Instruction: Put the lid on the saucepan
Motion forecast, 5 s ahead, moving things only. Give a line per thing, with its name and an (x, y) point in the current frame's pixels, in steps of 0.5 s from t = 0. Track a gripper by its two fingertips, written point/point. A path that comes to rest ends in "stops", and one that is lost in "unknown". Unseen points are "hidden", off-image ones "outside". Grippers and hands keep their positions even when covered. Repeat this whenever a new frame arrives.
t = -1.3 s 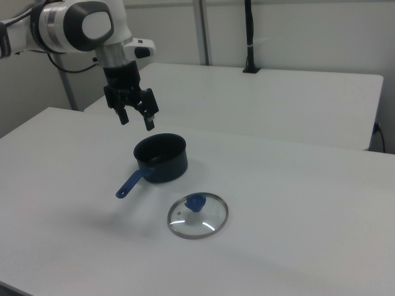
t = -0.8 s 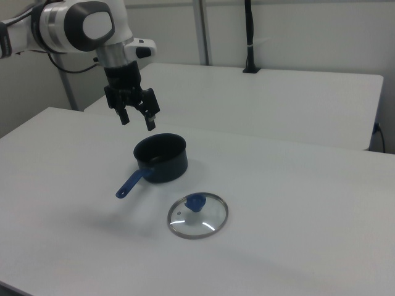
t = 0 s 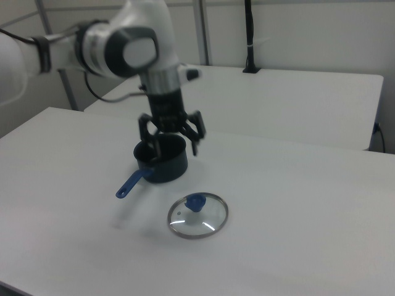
glass lid with blue knob: (198, 215) (198, 215) (198, 215) (198, 215) (198, 215) (198, 214) (202, 202) (200, 187) (183, 168) (166, 148) (157, 139)
gripper: (195, 154)/(161, 155) (211, 195)/(179, 195) (217, 208)/(186, 207) (214, 204)/(185, 201) (212, 205)/(183, 202) (208, 206)/(186, 204) (208, 206)/(189, 204) (211, 175)/(193, 173) (163, 130)/(148, 127) (154, 130)/(140, 127) (162, 135)/(148, 132)

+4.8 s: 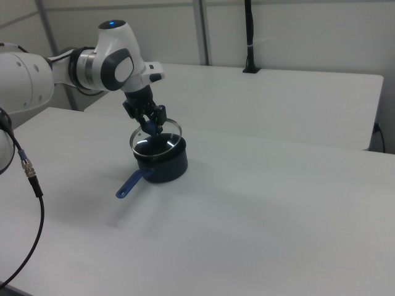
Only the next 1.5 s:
glass lid with blue knob: (156, 137) (159, 143) stops
gripper: (160, 132)/(147, 129) (163, 138)/(149, 134) (171, 131)/(149, 126) (164, 128)/(141, 124)

